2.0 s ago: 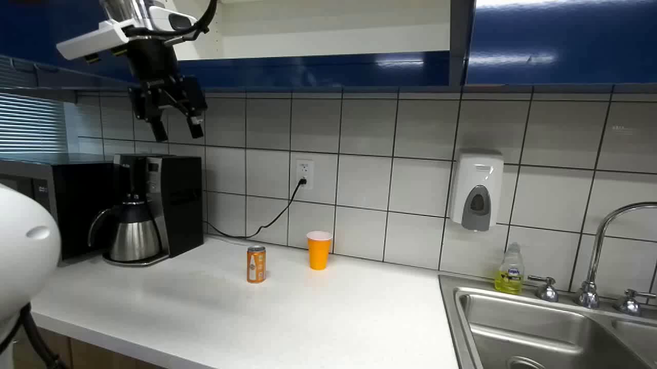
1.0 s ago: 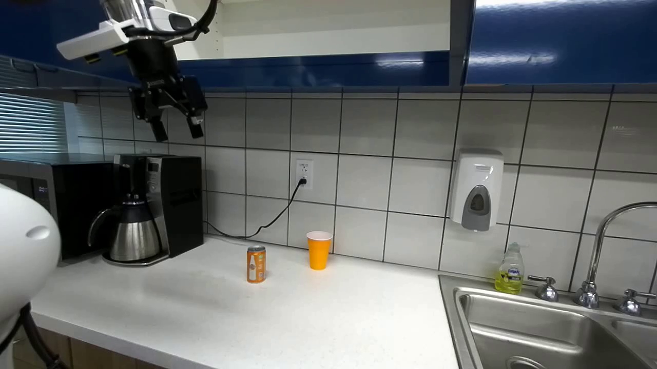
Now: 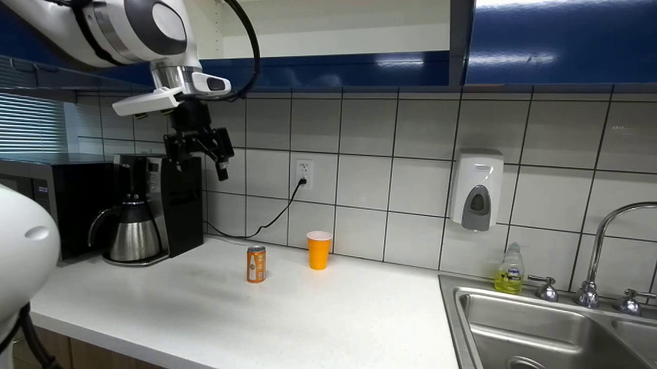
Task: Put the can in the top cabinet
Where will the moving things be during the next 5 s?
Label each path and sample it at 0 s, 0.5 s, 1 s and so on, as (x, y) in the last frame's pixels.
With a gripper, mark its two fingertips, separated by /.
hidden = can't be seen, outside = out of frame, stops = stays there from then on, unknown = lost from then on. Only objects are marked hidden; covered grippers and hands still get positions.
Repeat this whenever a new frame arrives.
orange soda can: (256, 263) (256, 263) (256, 263) (256, 263) (256, 263) (256, 263) (256, 263) (257, 263) (259, 263) (260, 262) (250, 245)
gripper: (224, 179)/(191, 181) (238, 206)/(205, 209) (244, 236)/(213, 239) (257, 258)/(228, 262) (260, 267)/(233, 270) (259, 263)/(235, 265) (262, 263)/(239, 265) (265, 264)/(244, 265) (264, 265)/(249, 265) (266, 265)/(252, 265) (265, 251)/(250, 250)

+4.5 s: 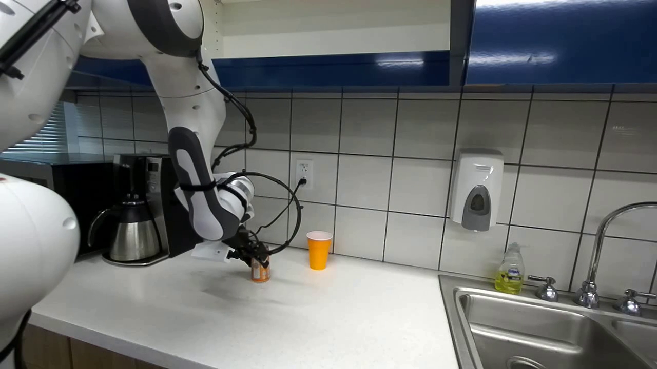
orange soda can: (261, 263) (251, 246) (241, 228) (232, 206) (224, 176) (214, 147) (210, 106) (217, 64) (226, 36) (238, 17) (254, 18)
gripper: (265, 265)/(251, 265) (265, 252)/(251, 252) (250, 235)/(234, 235) (241, 206)/(225, 207) (232, 176)/(215, 179) (223, 149)/(205, 152) (219, 105)/(201, 111) (224, 55)/(207, 64) (233, 31)/(217, 40) (245, 11)/(230, 21) (262, 11)/(247, 21)

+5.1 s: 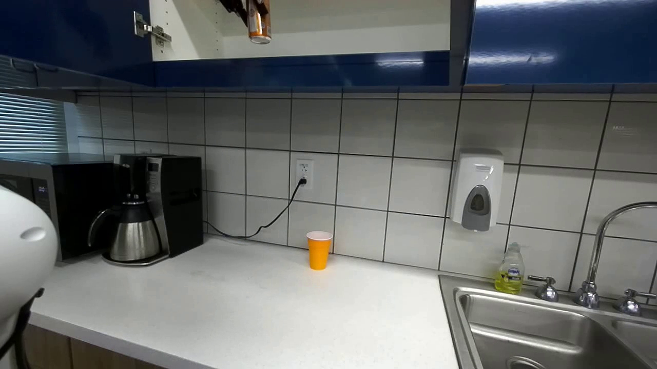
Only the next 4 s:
orange soda can: (259, 19) (271, 30) (281, 40) stops
gripper: (267, 15)/(252, 24) (283, 34)/(269, 42) (289, 36)/(275, 44) (292, 27)/(270, 38) (286, 25)/(264, 36) (271, 19)/(248, 30) (250, 18)/(224, 30) (234, 50)/(207, 63) (231, 96)/(203, 108)

